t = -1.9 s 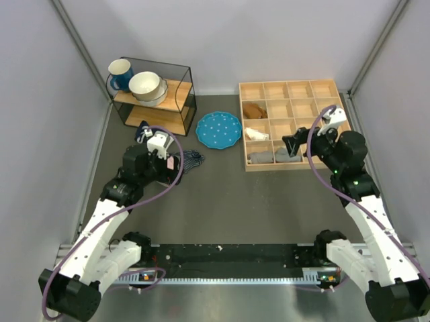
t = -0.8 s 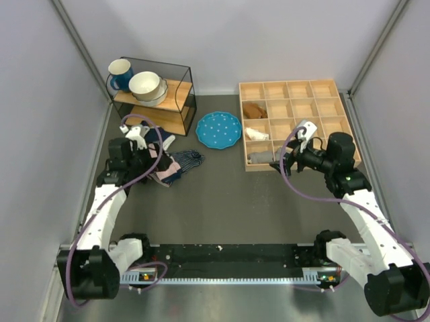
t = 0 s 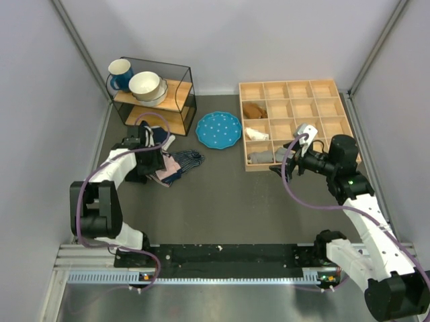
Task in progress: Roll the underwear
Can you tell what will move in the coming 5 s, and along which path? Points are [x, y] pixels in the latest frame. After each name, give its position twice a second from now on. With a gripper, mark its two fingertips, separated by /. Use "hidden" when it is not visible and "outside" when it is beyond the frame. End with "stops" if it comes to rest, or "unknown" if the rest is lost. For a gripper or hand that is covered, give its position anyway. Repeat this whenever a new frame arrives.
pink underwear with navy trim: [165, 165] [165, 165] [171, 168] [193, 176] [208, 192] [222, 209] [222, 209] [223, 207] [232, 193] [241, 179] [247, 186]
robot's left gripper: [153, 173]/[165, 170] [154, 175]/[165, 173] [162, 168]/[162, 168] [190, 165]/[190, 165] [202, 197]/[206, 197] [165, 159]/[181, 164] [155, 161]/[172, 165] [156, 161]/[173, 165] [160, 162]/[182, 169] [196, 175]/[209, 185] [214, 180]/[225, 195]
robot's right gripper: [270, 165]/[284, 146] [270, 165]/[284, 146] [270, 166]/[284, 146] [270, 166]/[284, 146] [269, 179]/[277, 156] [250, 214]/[242, 195] [225, 219]/[219, 210] [220, 213]/[219, 211] [223, 184]/[223, 184] [243, 166]/[243, 166] [251, 167]/[251, 167]

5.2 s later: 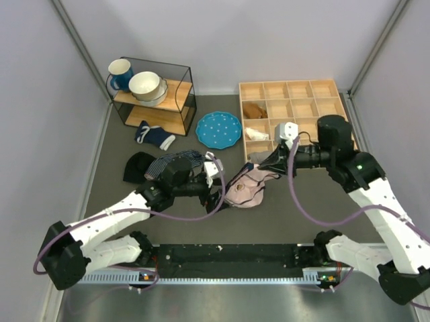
pink underwear with navy trim: [249, 186] [257, 197] [245, 198] [240, 194] [238, 201] [238, 206] stops
robot's left gripper: [224, 184]/[231, 204] [242, 206]/[242, 206] [219, 215]/[220, 215] [198, 190]/[209, 190] [164, 162]/[183, 170] [153, 166]/[175, 174] [152, 166]/[174, 175] [153, 166]/[176, 176] [204, 184]/[209, 186] [218, 207]/[219, 207] [216, 203]/[220, 204]
robot's right gripper: [258, 165]/[258, 165] [273, 165]/[273, 165] [240, 162]/[240, 162] [229, 158]/[229, 158] [220, 187]/[220, 186] [213, 204]/[213, 204] [211, 212]/[211, 212] [215, 221]/[215, 215] [248, 193]/[248, 192] [258, 200]/[258, 200] [260, 202]/[261, 200]

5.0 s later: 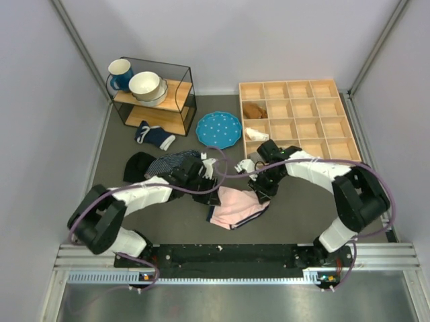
pink underwear with navy trim: [236, 207] [235, 207] [235, 207] [235, 207] [239, 211] [242, 215] [244, 213] [245, 209] [245, 208] stops
robot's left gripper: [215, 202]/[220, 204] [173, 156]/[195, 166] [152, 164]/[176, 174] [154, 165]/[177, 175] [189, 176]/[203, 185] [230, 208]/[232, 209] [228, 217]/[230, 218] [210, 193]/[216, 195] [206, 206]/[211, 208] [219, 212]/[223, 214] [225, 210]/[228, 212]
robot's right gripper: [260, 202]/[261, 200] [244, 226]/[239, 214] [232, 232]/[228, 219] [228, 225]/[228, 224] [240, 229]/[239, 228] [244, 231]/[243, 230] [243, 225]/[243, 224] [237, 212]/[237, 211] [237, 207]/[237, 206] stops

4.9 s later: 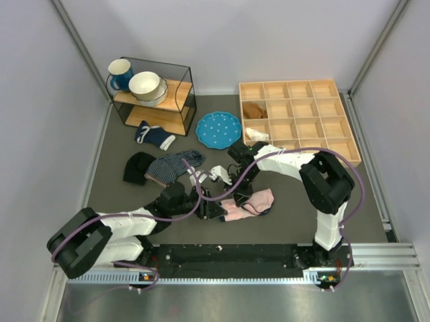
pink underwear with navy trim: [247, 206] [248, 205] [249, 204] [249, 203] [249, 203] [249, 203] [249, 203] [248, 203] [247, 203] [244, 204] [234, 207]
robot's left gripper: [224, 211]/[227, 212] [231, 206]/[234, 207] [229, 201]/[232, 202] [230, 201]/[233, 202] [230, 201]/[234, 201] [230, 201]/[234, 201] [229, 202]/[235, 203] [226, 192]/[235, 198] [233, 191]/[240, 202] [241, 195]/[245, 202] [236, 208]/[236, 208]
robot's right gripper: [237, 206]/[237, 205] [239, 205]/[239, 204] [243, 201]/[243, 196] [246, 192]/[246, 191] [246, 207]/[246, 207] [253, 200]/[253, 200] [255, 203]/[255, 201] [260, 193]/[260, 188] [263, 193]/[263, 184] stops

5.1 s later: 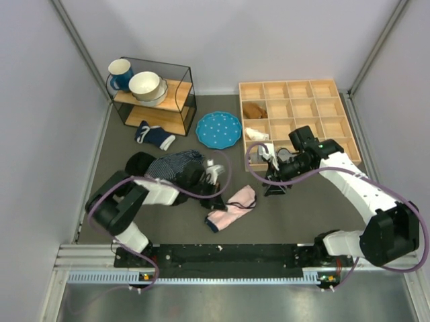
pink underwear with navy trim: [231, 208] [215, 196] [221, 190] [224, 186] [224, 185] [230, 192] [243, 207] stops
robot's left gripper: [226, 209]/[226, 209] [211, 200]/[211, 200] [220, 192]/[222, 184] [209, 186]/[214, 176] [178, 182]/[193, 179] [197, 191]/[208, 200] [219, 205]/[224, 221] [228, 227]/[232, 246] [239, 223]/[241, 243] [245, 219]/[247, 237] [245, 221]/[246, 228]
robot's right gripper: [264, 194]/[263, 186] [263, 198]/[262, 189] [259, 214]/[253, 196] [244, 219]/[235, 204] [236, 213]/[231, 205] [235, 211]/[234, 210] [250, 229]/[250, 229] stops

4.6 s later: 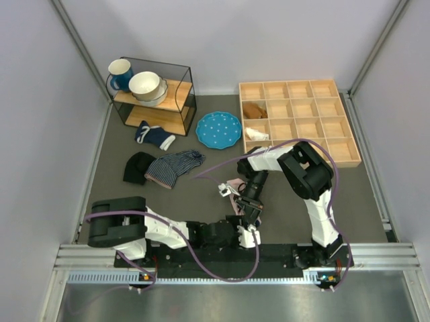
pink underwear with navy trim: [243, 205] [243, 203] [242, 202] [243, 201] [241, 197] [240, 194] [240, 195] [244, 201] [249, 211] stops
robot's left gripper: [245, 219]/[247, 235] [245, 224]/[246, 226] [245, 224]/[245, 224] [242, 218]/[242, 218] [242, 216]/[242, 216] [237, 210]/[239, 210] [225, 210]/[227, 215] [237, 228]/[237, 239] [245, 227]/[245, 239] [244, 221]/[244, 235] [246, 222]/[246, 234]
robot's right gripper: [250, 227]/[250, 227] [251, 227]/[250, 226] [252, 210]/[251, 205] [261, 214]/[256, 202] [253, 227]/[246, 217] [251, 222]/[246, 213] [248, 215]/[246, 210] [249, 221]/[248, 219] [252, 227]/[251, 226] stops

